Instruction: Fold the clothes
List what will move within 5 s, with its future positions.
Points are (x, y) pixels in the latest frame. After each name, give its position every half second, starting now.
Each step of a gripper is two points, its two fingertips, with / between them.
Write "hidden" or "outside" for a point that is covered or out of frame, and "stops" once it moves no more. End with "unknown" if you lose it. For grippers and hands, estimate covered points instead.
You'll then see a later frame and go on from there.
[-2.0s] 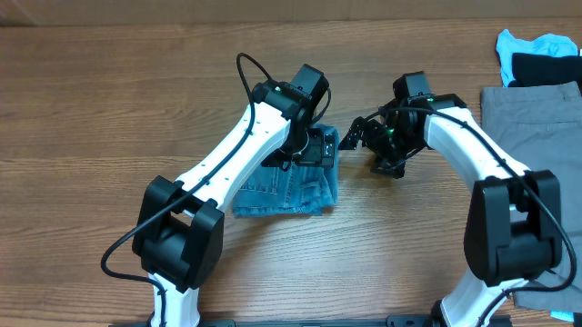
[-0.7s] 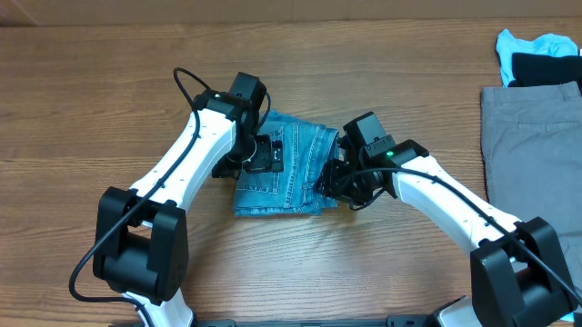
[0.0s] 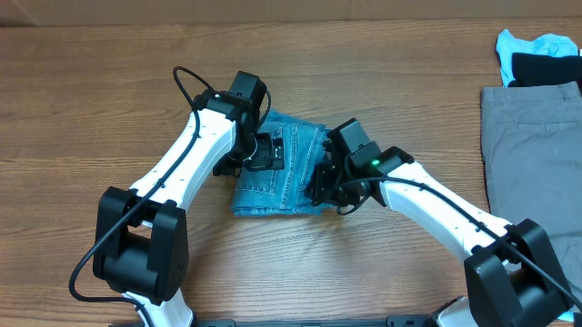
folded blue denim shorts: (285, 167) (291, 169) (295, 170) (297, 171) (297, 171) (297, 171) (297, 171) (298, 170) (300, 161) (215, 129) (130, 115)
robot's left gripper: (236, 171)/(278, 167) (236, 171)/(278, 167) (234, 178)/(275, 174) (253, 180)/(256, 180) (262, 205)/(268, 205) (253, 209)/(255, 209) (229, 172)/(271, 168) (247, 178)/(284, 172) (271, 169)/(276, 168) (204, 136)/(209, 130) (103, 159)/(103, 144)
robot's right gripper: (306, 194)/(316, 196) (334, 198)/(334, 198) (345, 197)/(352, 199) (332, 130)/(333, 130) (317, 147)/(317, 147) (338, 135)/(351, 141) (351, 134)/(390, 149) stops

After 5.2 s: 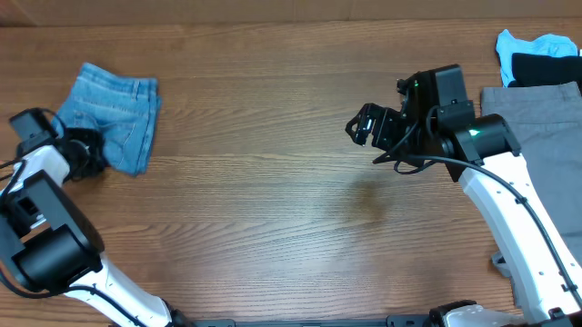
folded blue denim shorts: (112, 117) (121, 73) (117, 70) (117, 63) (119, 57) stops
robot's left gripper: (107, 153)/(106, 137) (128, 111)/(131, 91) (113, 106)/(118, 86) (115, 101)/(121, 80) (122, 90)/(132, 65) (124, 104)/(143, 73) (110, 92)/(111, 91) (112, 66)/(113, 66) (123, 88)/(141, 77) (110, 81)/(129, 70) (96, 101)/(117, 89)

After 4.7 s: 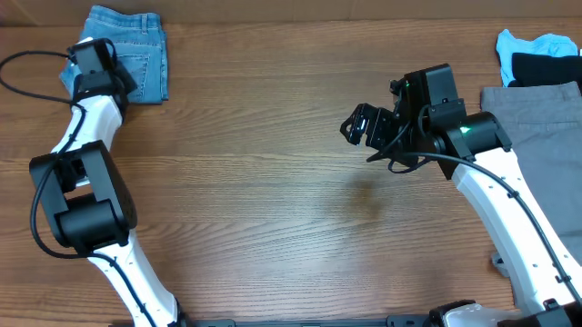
robot's left gripper: (100, 86)/(117, 76) (95, 106)/(121, 92) (96, 98)/(136, 79) (124, 90)/(168, 68) (170, 165)/(217, 155) (186, 197)/(224, 181) (188, 205)/(225, 186) (193, 216)/(229, 195) stops
robot's right gripper: (342, 131)/(381, 146) (341, 131)/(380, 146) (339, 133)/(377, 149) (361, 164)/(399, 171) (376, 226)/(417, 223) (407, 203)/(454, 209) (410, 201)/(457, 207) (411, 200)/(459, 207) (463, 213)/(507, 230) (431, 186)/(465, 194) (418, 184)/(459, 182)

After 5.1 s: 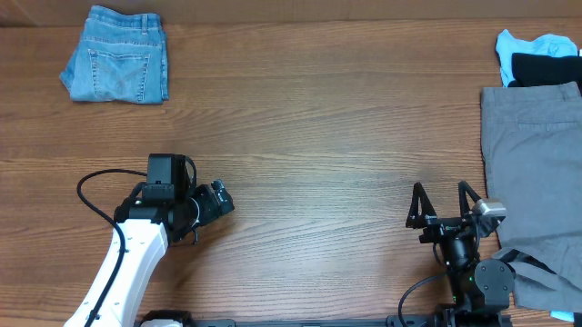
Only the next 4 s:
robot's left gripper: (194, 221)/(230, 200) (194, 221)/(230, 200) (193, 222)/(229, 201) (187, 220)/(224, 207) (181, 192)/(222, 194) (171, 189)/(219, 198) (162, 188)/(212, 196) stops

